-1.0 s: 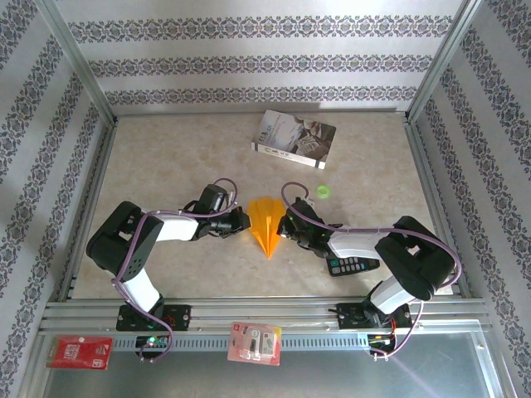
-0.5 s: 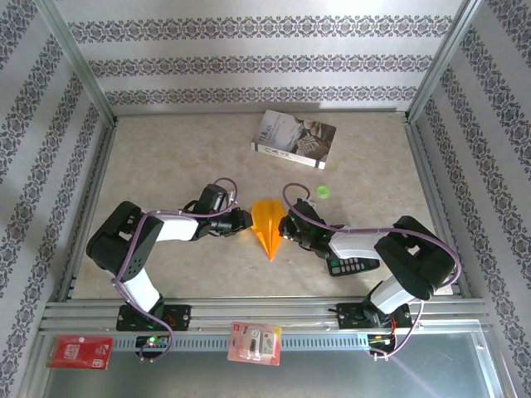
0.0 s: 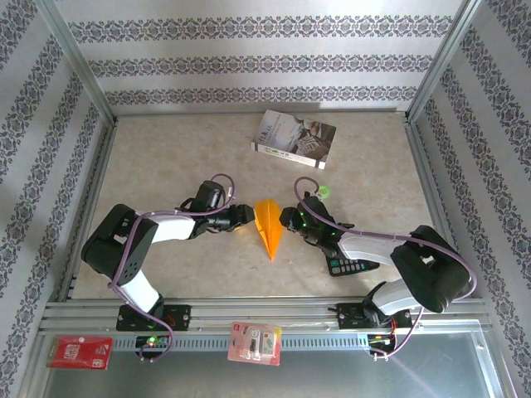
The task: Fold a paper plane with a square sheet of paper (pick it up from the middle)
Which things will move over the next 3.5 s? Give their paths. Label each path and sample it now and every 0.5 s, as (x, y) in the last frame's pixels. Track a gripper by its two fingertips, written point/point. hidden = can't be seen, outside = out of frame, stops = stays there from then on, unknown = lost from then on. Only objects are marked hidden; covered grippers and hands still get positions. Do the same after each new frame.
robot's left gripper: (247, 222)/(255, 218) (230, 204)/(241, 198) (168, 181)/(191, 170) (134, 198)/(161, 187) (142, 195)/(170, 189) (155, 188)/(183, 187) stops
robot's right gripper: (284, 214)/(291, 218) (298, 198)/(314, 202) (360, 175)/(390, 185) (363, 185)/(392, 194) (355, 174)/(384, 180) (349, 180)/(377, 183) stops

